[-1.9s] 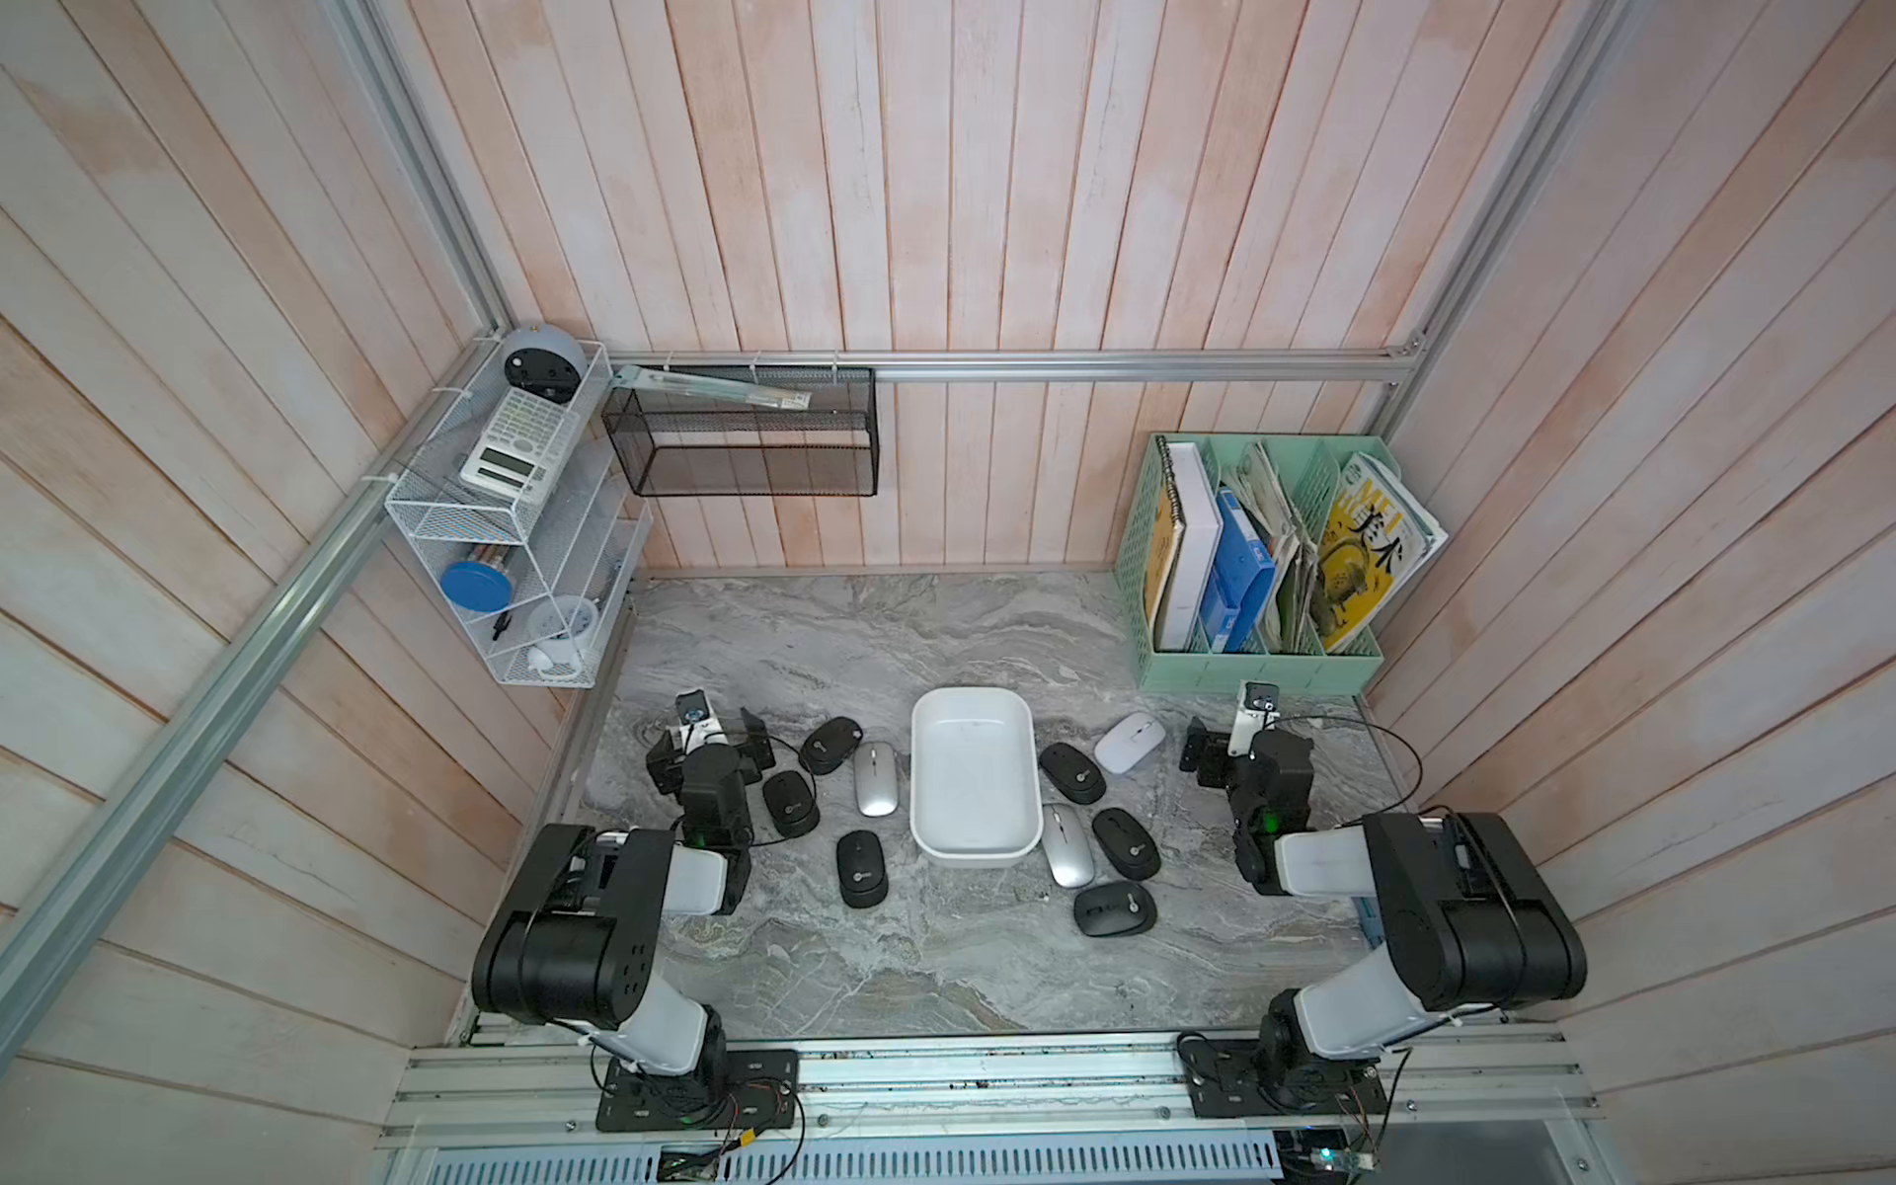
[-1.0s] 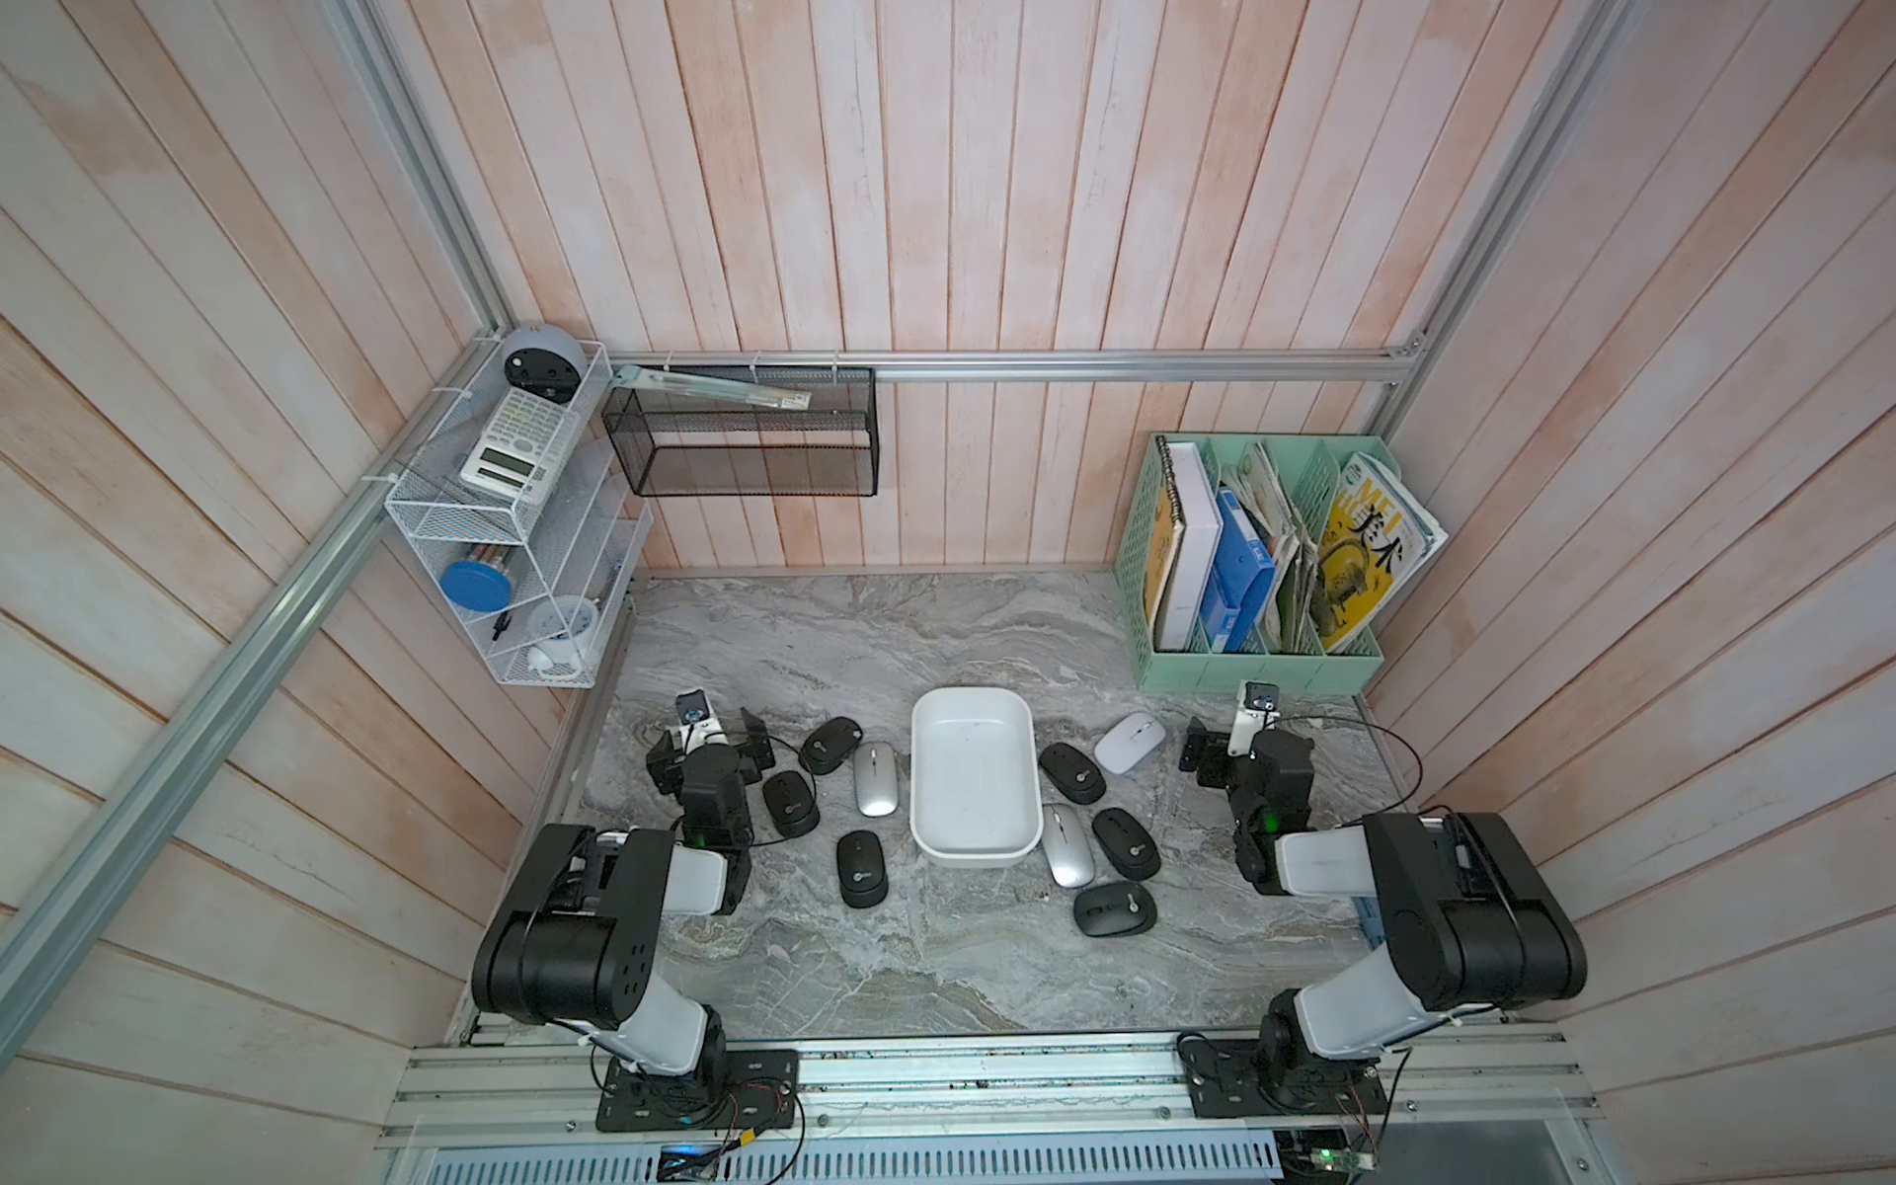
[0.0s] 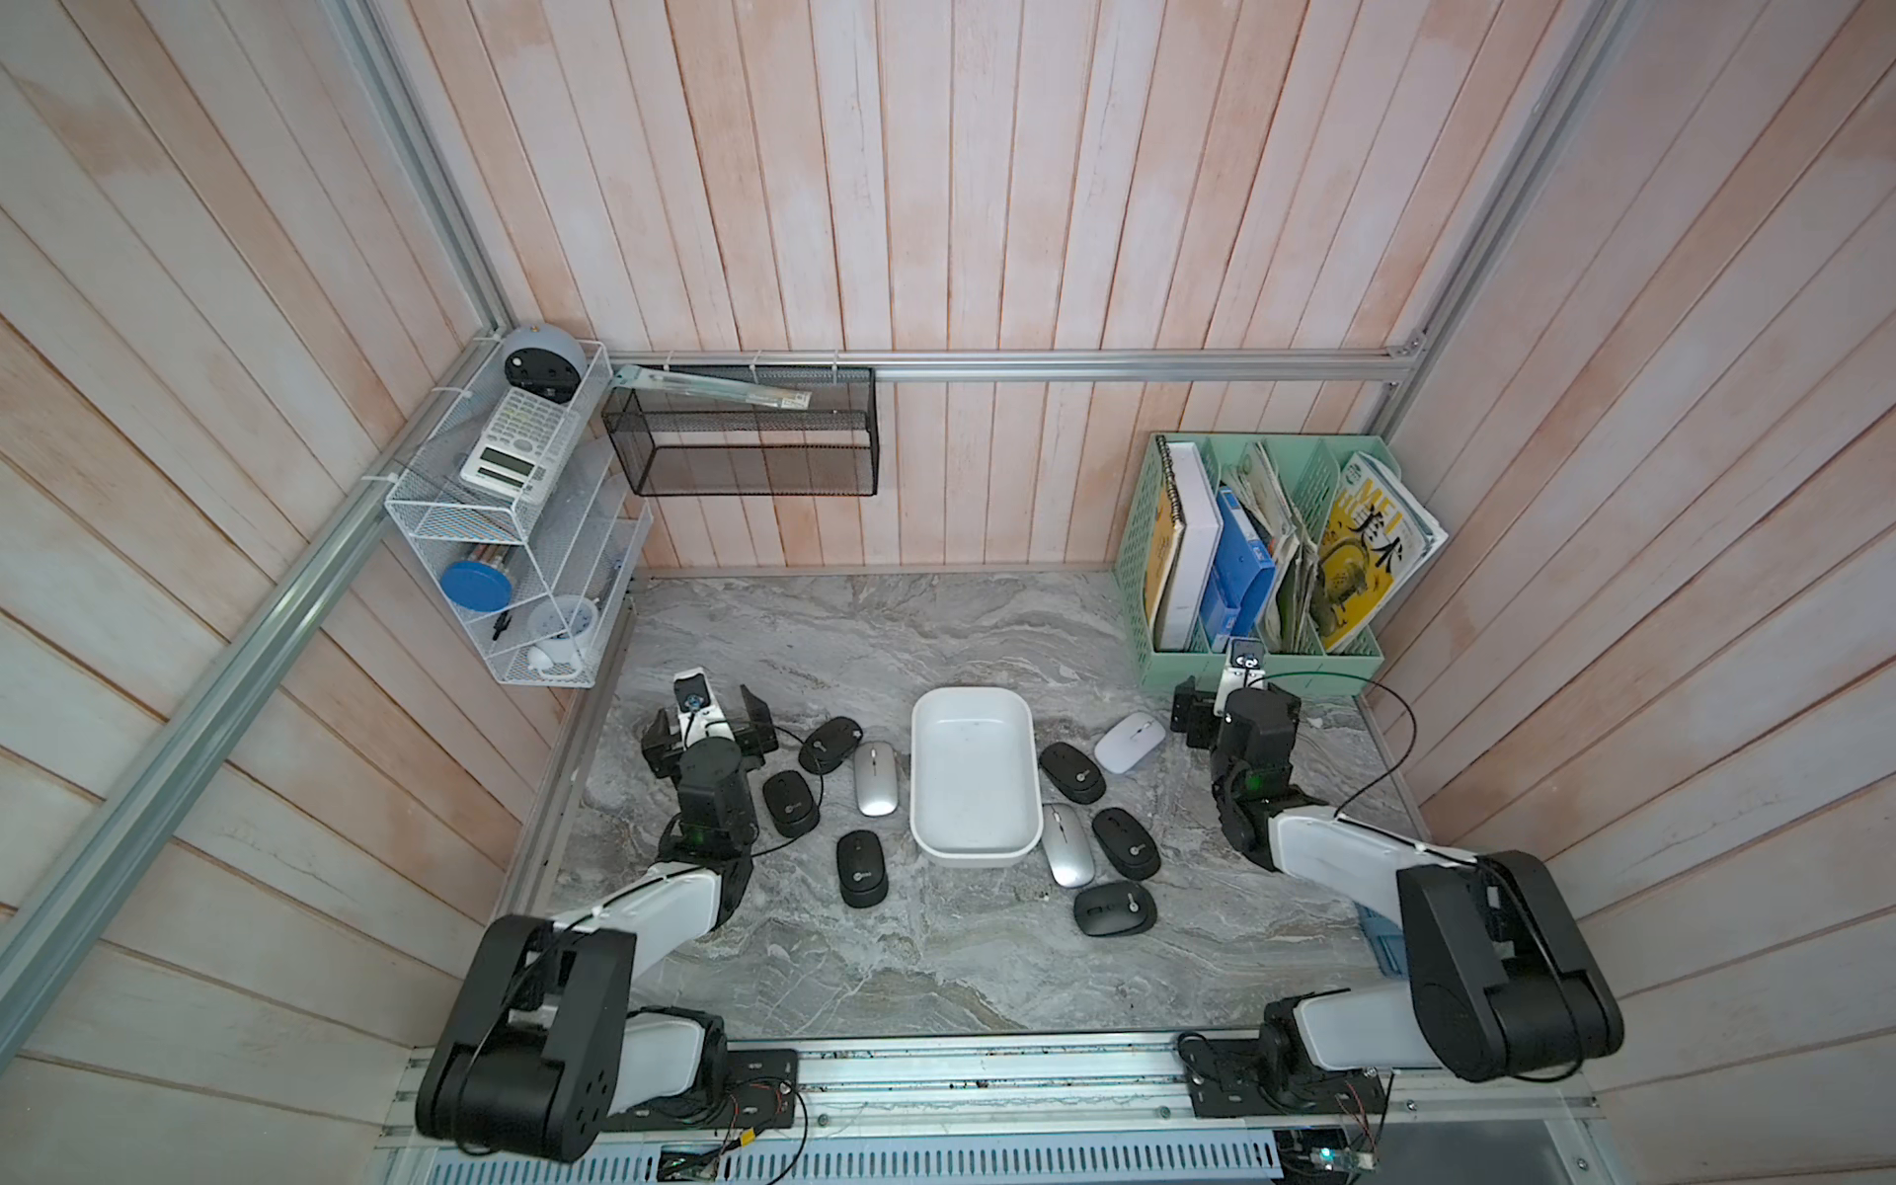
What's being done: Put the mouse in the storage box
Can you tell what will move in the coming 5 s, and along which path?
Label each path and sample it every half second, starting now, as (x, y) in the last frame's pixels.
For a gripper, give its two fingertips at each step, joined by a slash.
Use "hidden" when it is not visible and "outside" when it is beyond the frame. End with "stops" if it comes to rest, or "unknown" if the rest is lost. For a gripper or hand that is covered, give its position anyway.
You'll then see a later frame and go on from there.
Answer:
robot's left gripper: (664, 712)/(741, 690) (627, 682)/(691, 633) (686, 645)/(734, 629) (761, 669)/(816, 685) (781, 712)/(839, 740) (795, 743)/(849, 768) (792, 744)/(845, 768) (787, 742)/(839, 761) (799, 744)/(849, 761) (812, 745)/(851, 759) (809, 762)/(850, 770)
robot's right gripper: (1192, 680)/(1268, 687) (1193, 644)/(1240, 661) (1190, 681)/(1245, 703) (1179, 695)/(1240, 720) (1174, 702)/(1237, 728) (1169, 709)/(1232, 733) (1012, 748)/(1061, 746) (944, 752)/(988, 746) (950, 752)/(997, 746) (954, 751)/(999, 746) (932, 763)/(976, 756)

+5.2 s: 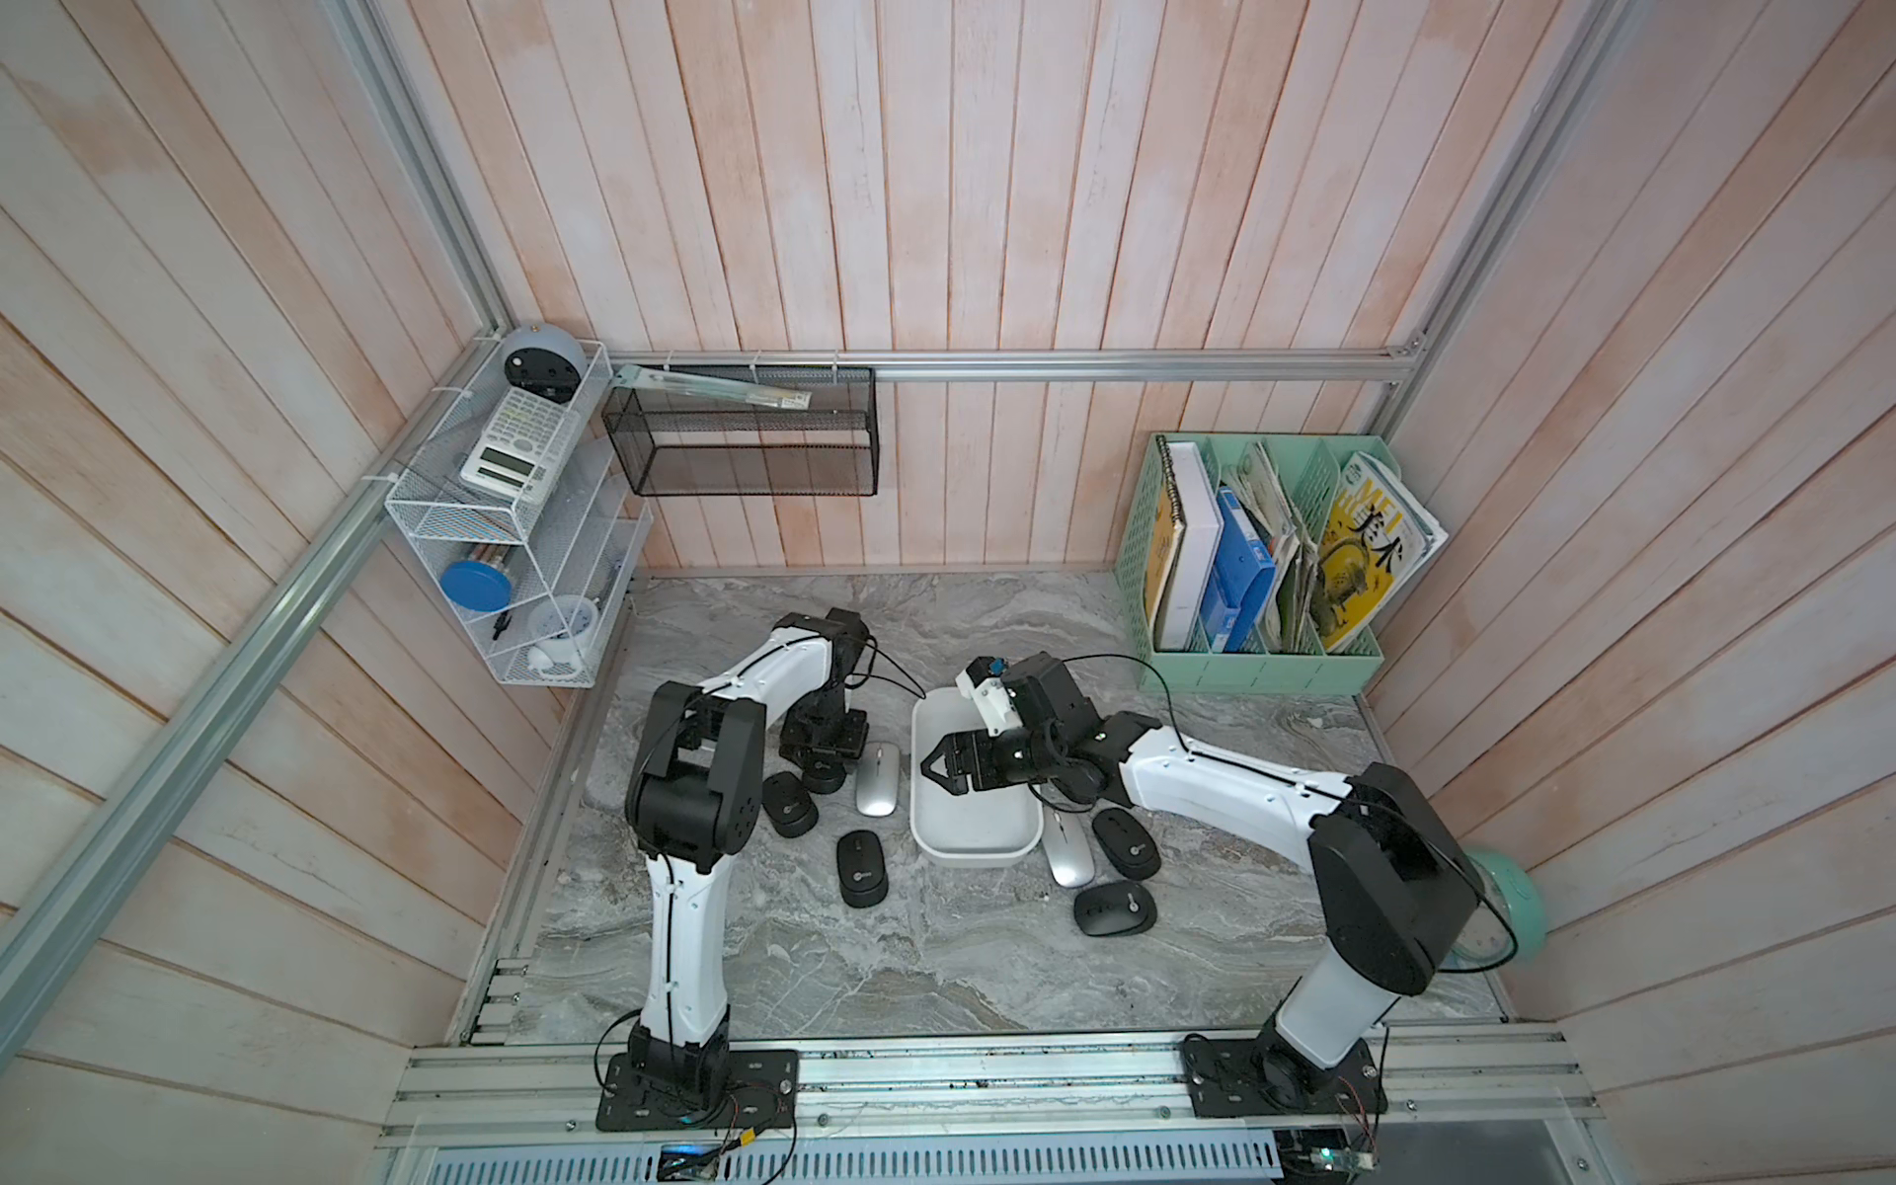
black mouse: (829, 761) (844, 743) (875, 732) (972, 747) (991, 754) stops
robot's left gripper: (807, 766)/(850, 771) (800, 745)/(845, 747) (865, 738)/(913, 737) (955, 749)/(1001, 748) (972, 755)/(1017, 755) (968, 760)/(1012, 760) (972, 771)/(1016, 769) (970, 770)/(1026, 767) (960, 758)/(1030, 756) (894, 739)/(967, 730) (740, 818)/(805, 770)
robot's right gripper: (922, 768)/(966, 762) (922, 761)/(965, 755) (1001, 732)/(1046, 731) (1069, 764)/(1118, 768) (1079, 772)/(1130, 775) (1080, 774)/(1130, 777) (1079, 778)/(1129, 782) (1079, 778)/(1129, 782) (1074, 779)/(1124, 781) (1068, 774)/(1118, 776) (1004, 775)/(1053, 763)

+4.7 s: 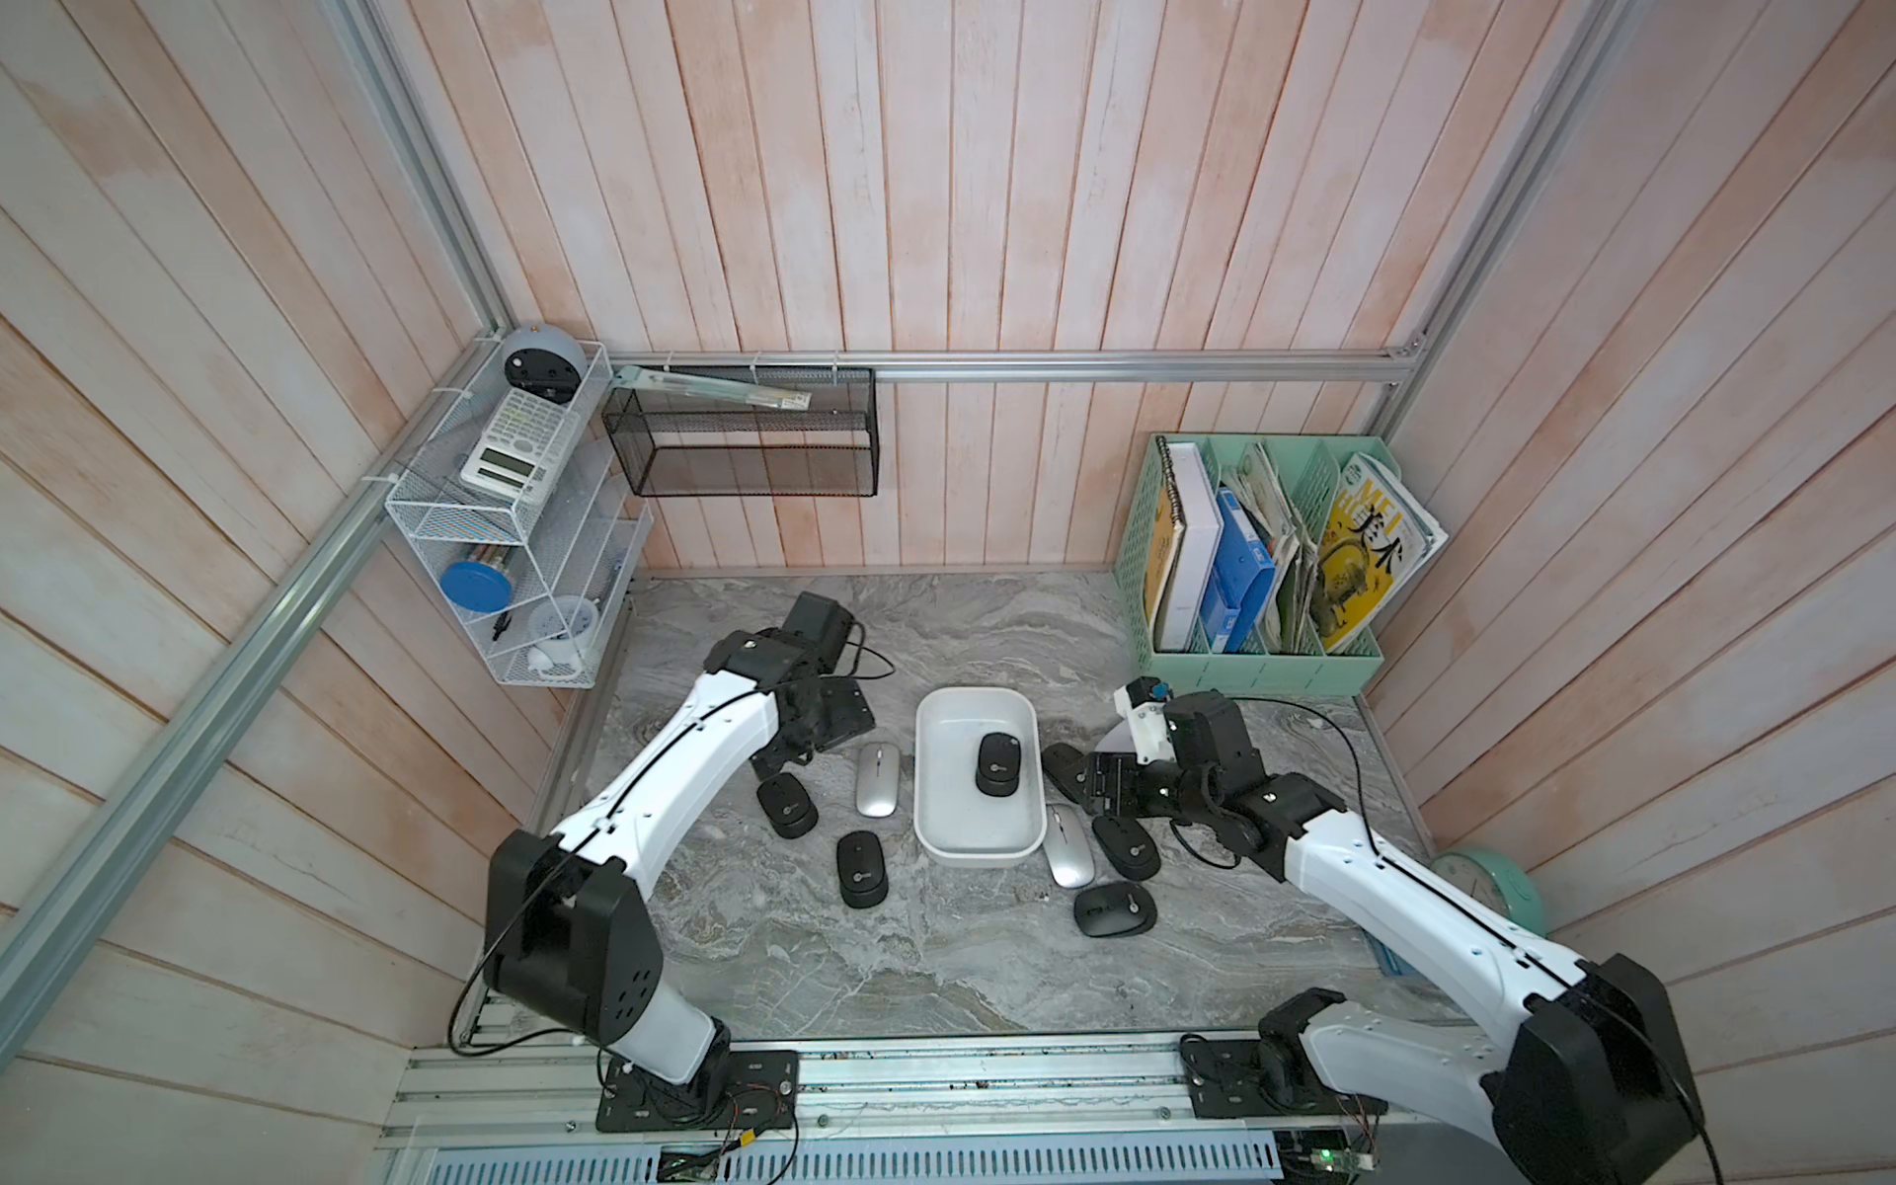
black mouse: (788, 803) (788, 803) (788, 803) (786, 804) (783, 808) (777, 814) (776, 798) (847, 747) (917, 741) (955, 750) (951, 755)
robot's left gripper: (784, 759)/(856, 726) (738, 844)/(799, 793) (757, 838)/(815, 787) (756, 843)/(815, 797) (759, 837)/(809, 798) (764, 835)/(801, 806) (758, 821)/(797, 792) (826, 750)/(870, 730) (915, 741)/(961, 734) (940, 754)/(985, 752) (931, 761)/(975, 761)
robot's right gripper: (1063, 776)/(1112, 776) (930, 766)/(976, 751) (887, 784)/(932, 767) (896, 785)/(942, 767) (903, 790)/(949, 771) (907, 788)/(953, 769) (916, 790)/(963, 771) (979, 754)/(1027, 750) (1030, 749)/(1082, 750) (1047, 765)/(1100, 766) (1051, 772)/(1105, 774)

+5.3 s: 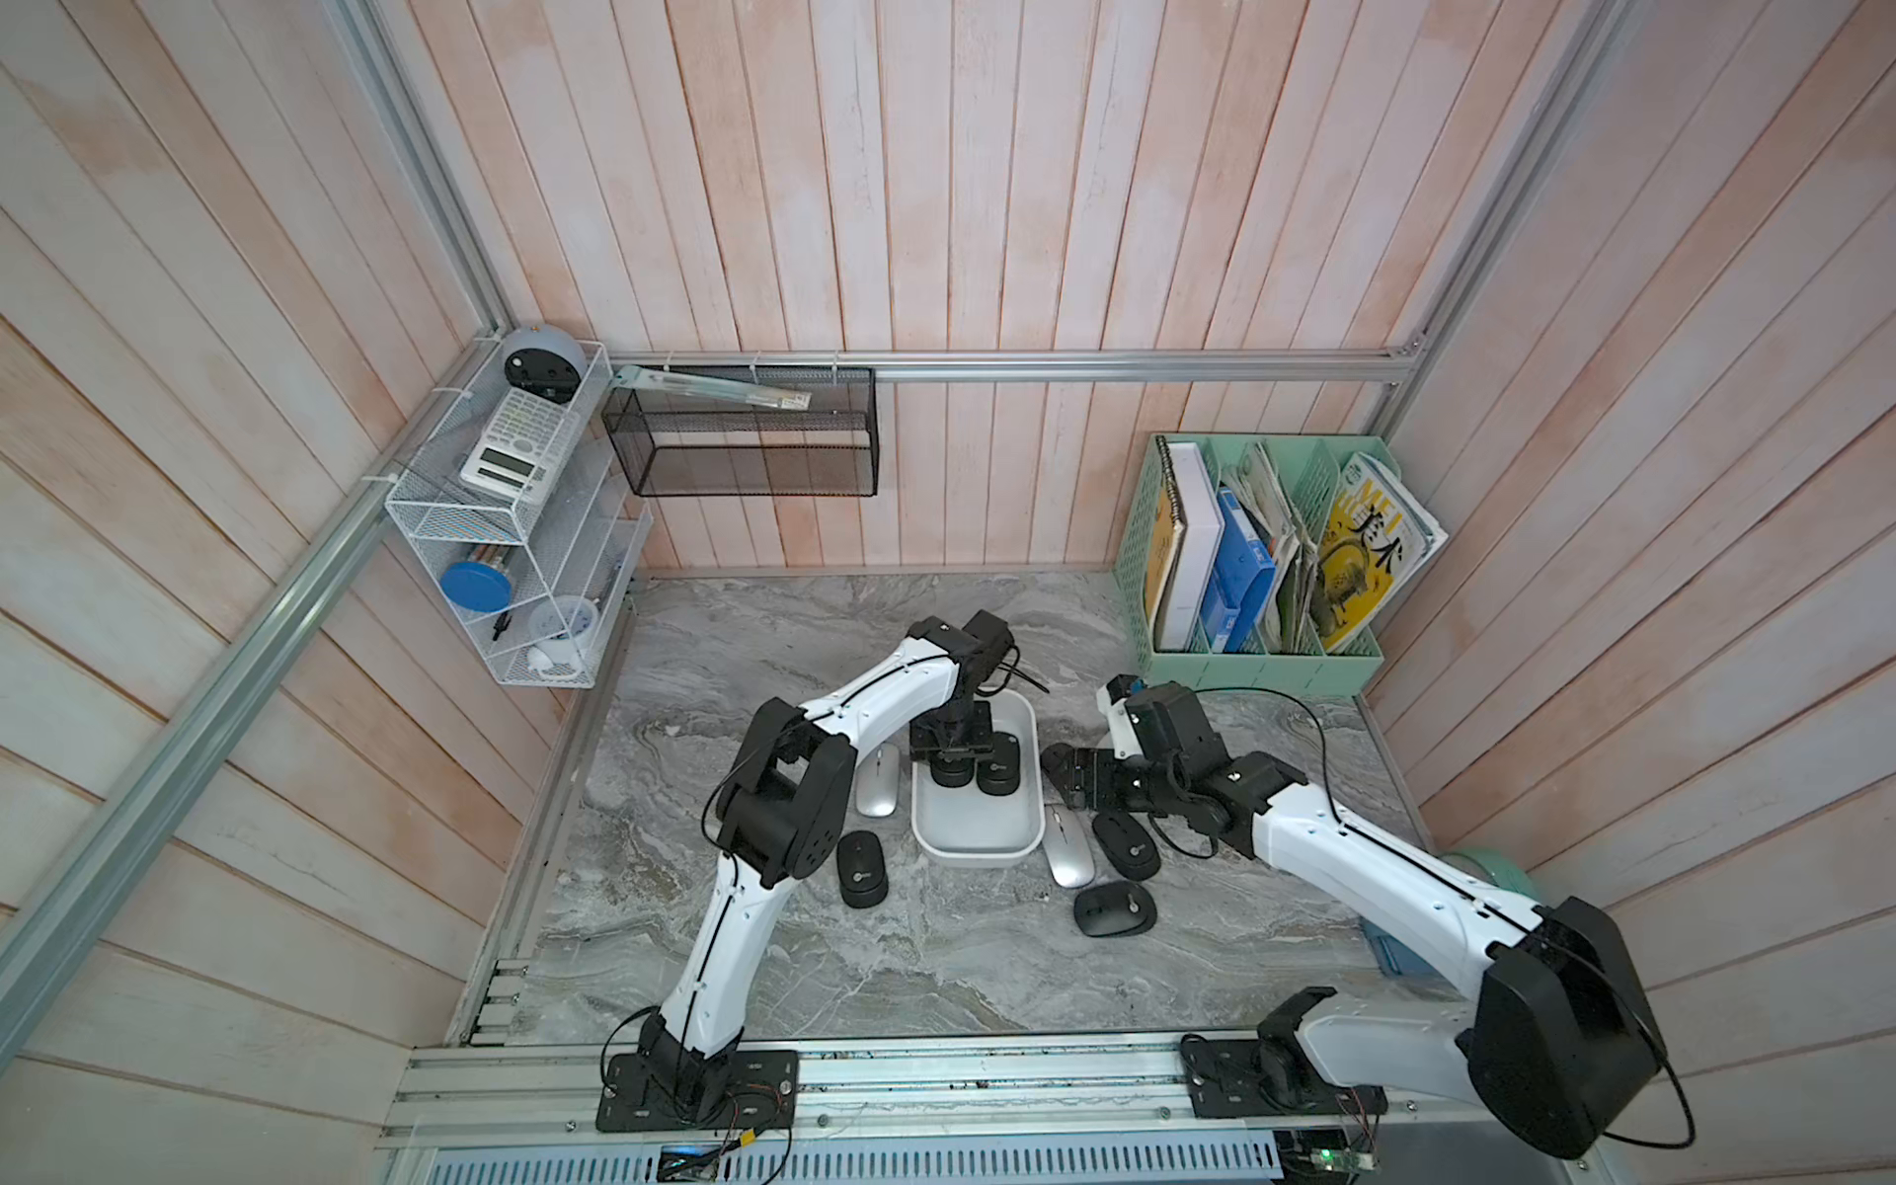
robot's left gripper: (931, 760)/(975, 758) (930, 764)/(975, 762) (919, 754)/(980, 750) (915, 740)/(979, 734) (814, 780)/(886, 769) (826, 787)/(894, 777) (837, 785)/(903, 776) (844, 784)/(910, 777) (836, 787)/(898, 783) stops
robot's right gripper: (1052, 776)/(1105, 777) (1056, 784)/(1109, 785) (1056, 783)/(1109, 785) (1055, 783)/(1108, 785) (1029, 779)/(1080, 780) (948, 744)/(992, 746) (959, 748)/(1006, 750) stops

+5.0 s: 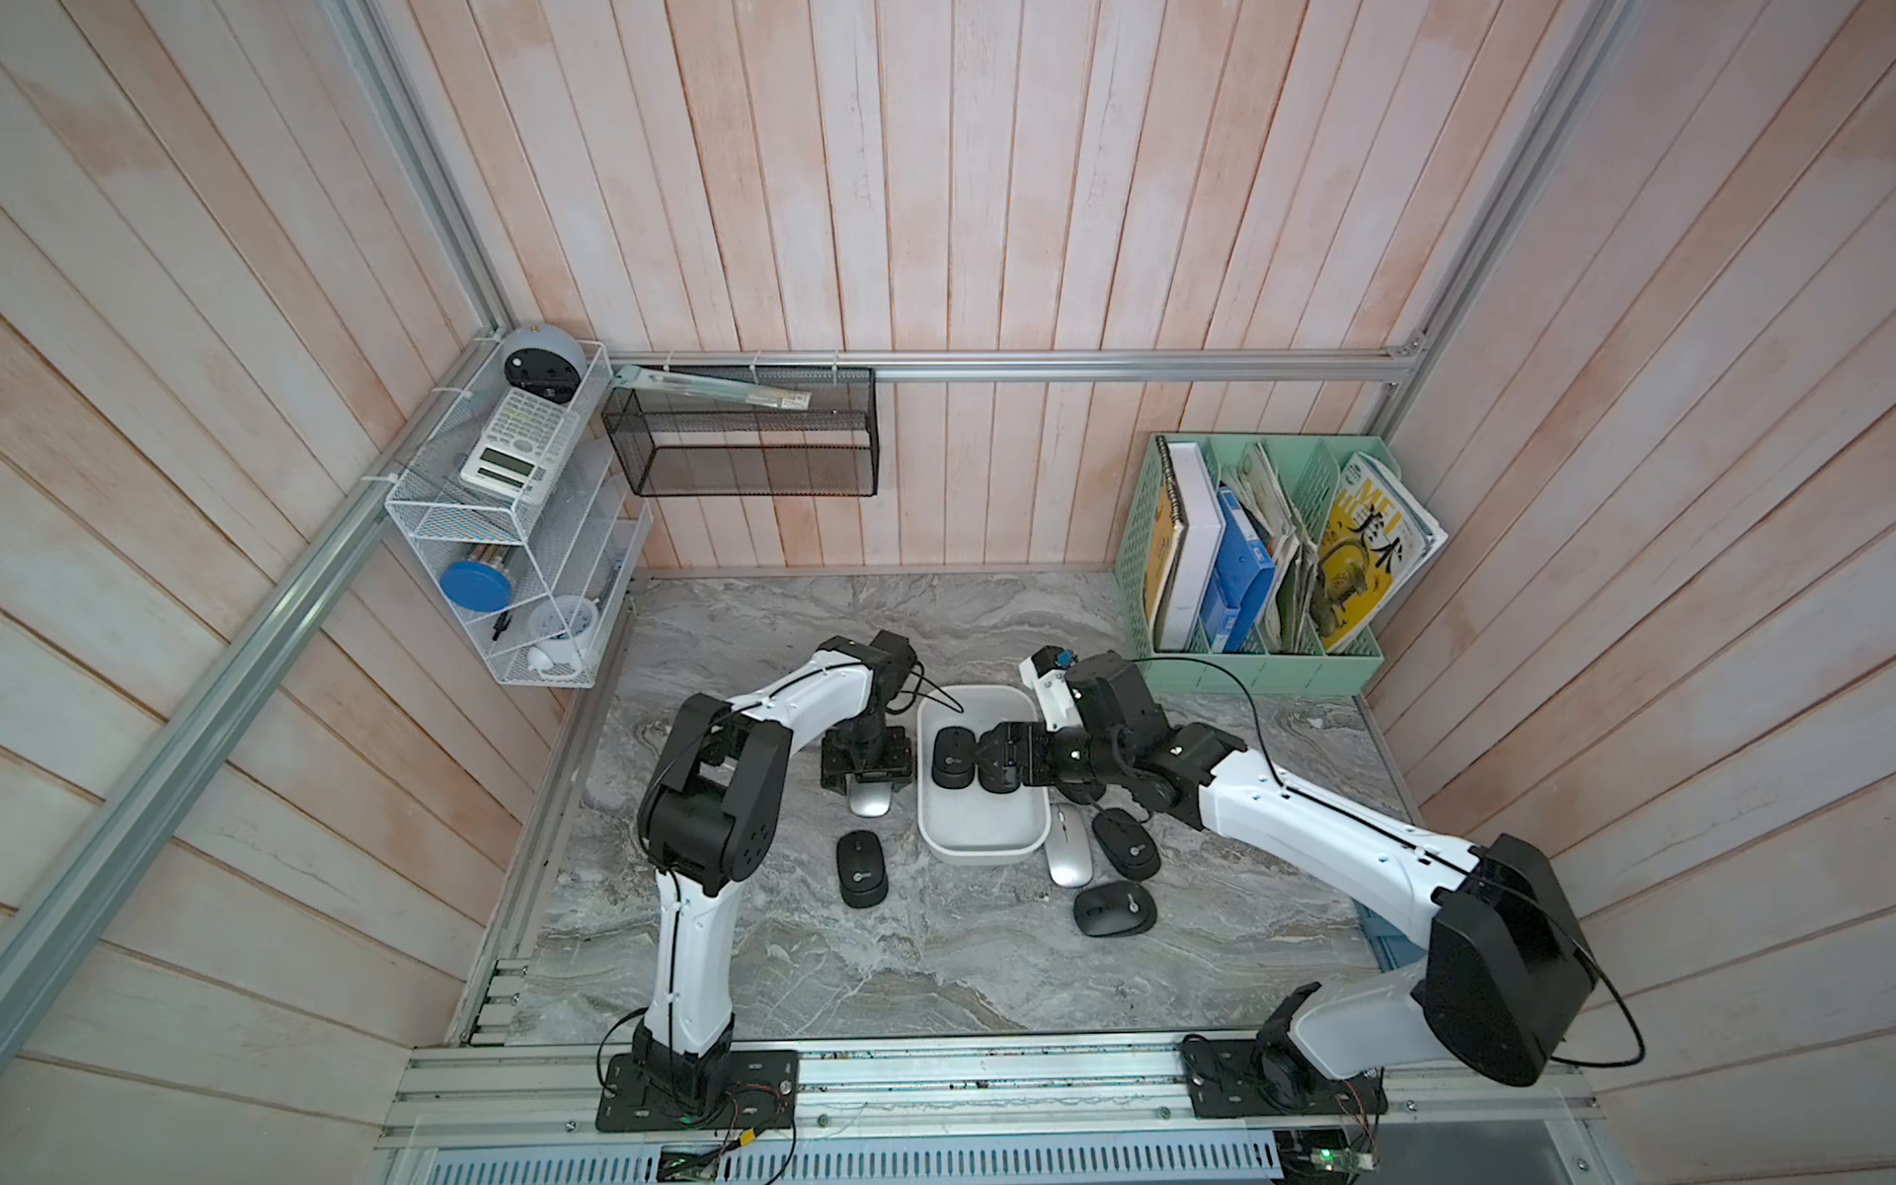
silver mouse: (868, 779) (850, 785) (847, 767) (899, 774) (960, 781) (988, 794) (1000, 799) (1003, 802) (1000, 807) (994, 812) (986, 815)
robot's left gripper: (846, 791)/(896, 789) (833, 794)/(875, 792) (830, 776)/(874, 771) (877, 768)/(922, 764) (949, 774)/(995, 775) (971, 799)/(1016, 800) (986, 804)/(1030, 802) (992, 808)/(1035, 804) (978, 822)/(1030, 819) (964, 819)/(1036, 816) (943, 785)/(1016, 773)
robot's right gripper: (972, 753)/(1018, 753) (952, 771)/(995, 773) (948, 765)/(989, 769) (996, 750)/(1030, 764) (1093, 753)/(1136, 777) (1103, 764)/(1147, 787) (1103, 767)/(1147, 790) (1103, 770)/(1148, 793) (1103, 770)/(1148, 794) (1101, 771)/(1148, 794) (1114, 713)/(1179, 742)

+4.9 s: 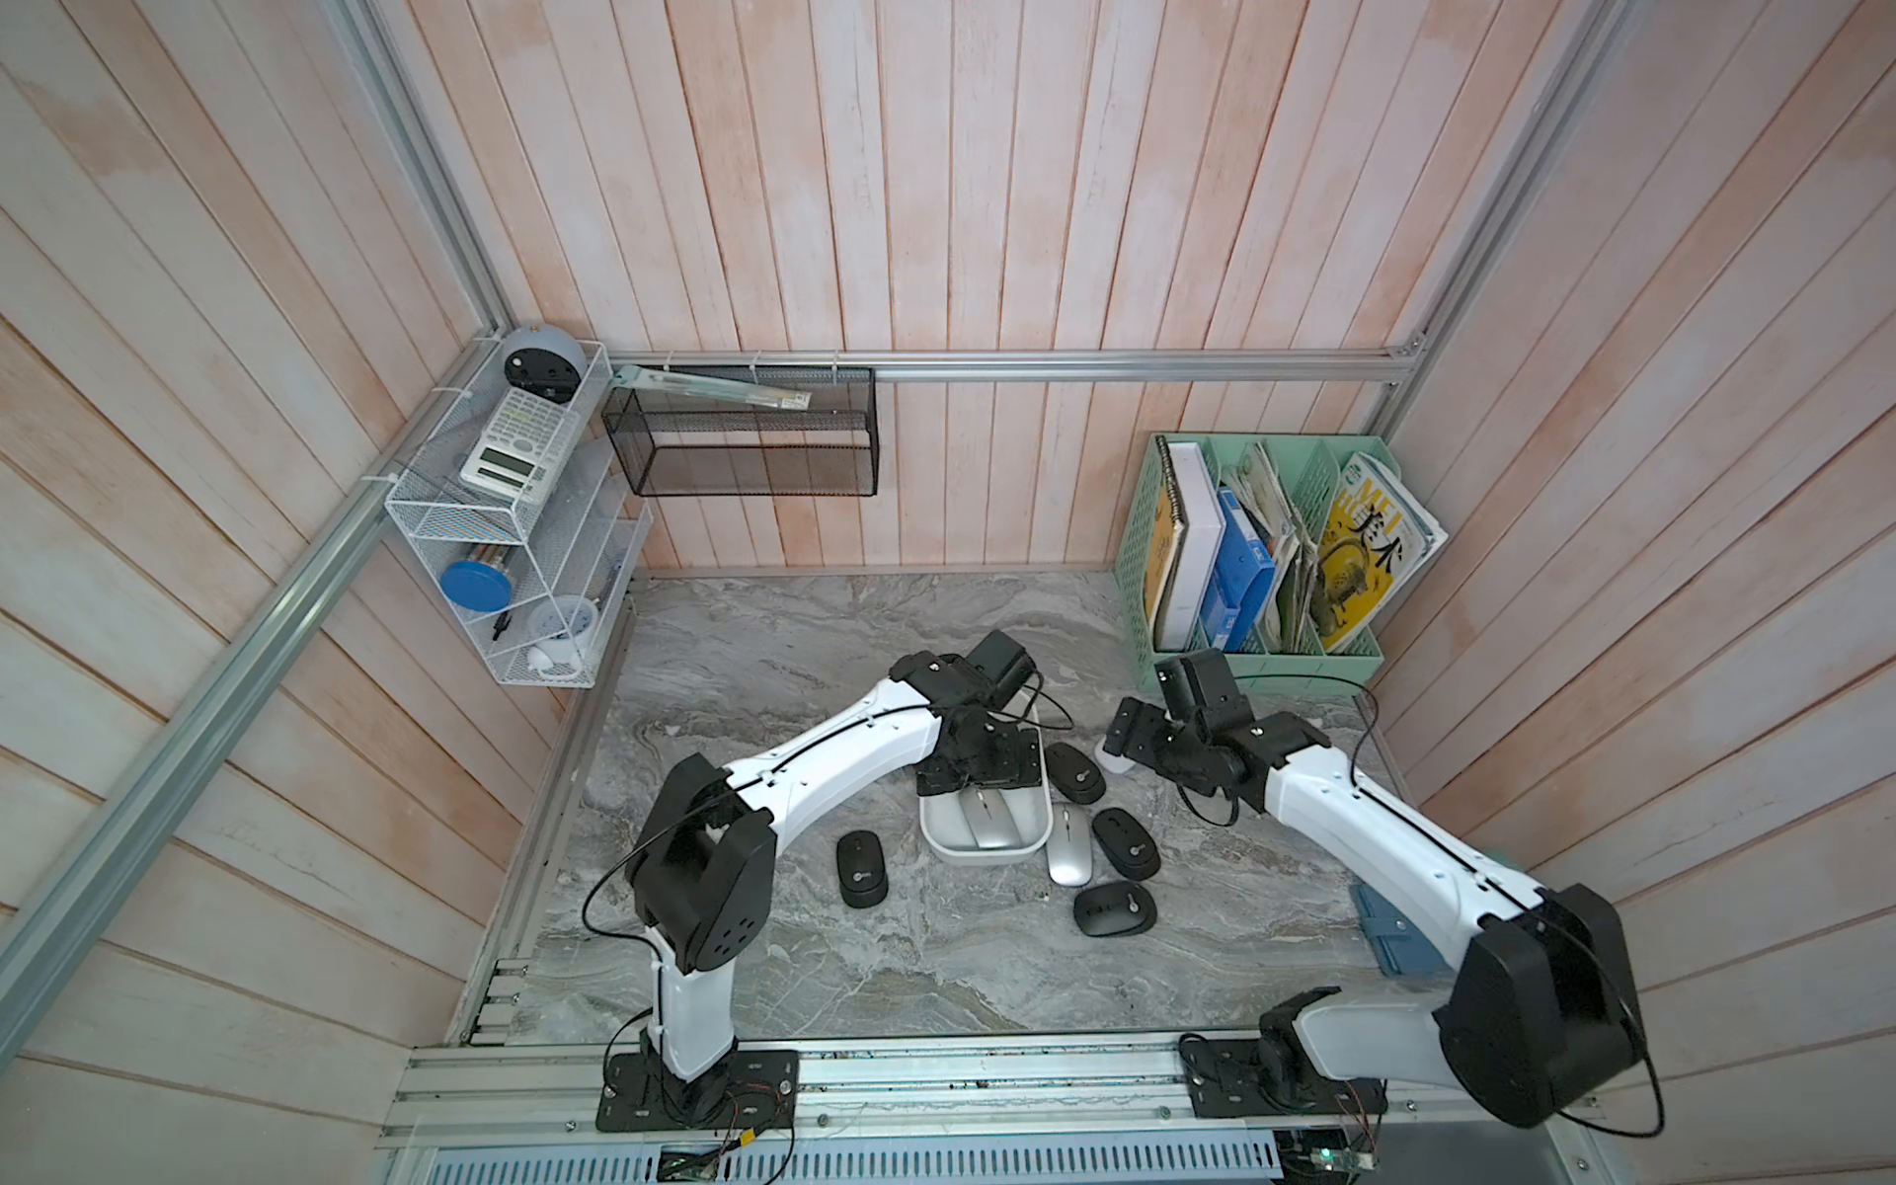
white mouse: (1129, 741) (1129, 741) (1129, 741) (1129, 741) (1129, 741) (1131, 741) (1136, 748) (1141, 741) (1103, 739) (1021, 775) (969, 797)
robot's left gripper: (953, 786)/(1029, 779) (993, 738)/(1048, 708) (1006, 752)/(1054, 721) (998, 747)/(1045, 718) (994, 755)/(1040, 725) (996, 752)/(1041, 720) (994, 756)/(1039, 723) (987, 760)/(1033, 726) (922, 752)/(968, 708) (831, 780)/(874, 726) (831, 792)/(874, 737)
robot's right gripper: (1111, 730)/(1173, 758) (1128, 705)/(1186, 734) (1113, 727)/(1168, 759) (1108, 729)/(1159, 766) (1108, 726)/(1156, 761) (1116, 729)/(1148, 753) (1117, 734)/(1151, 758) (1126, 725)/(1165, 746) (1073, 714)/(1116, 727) (959, 766)/(1002, 766) (937, 790)/(979, 790)

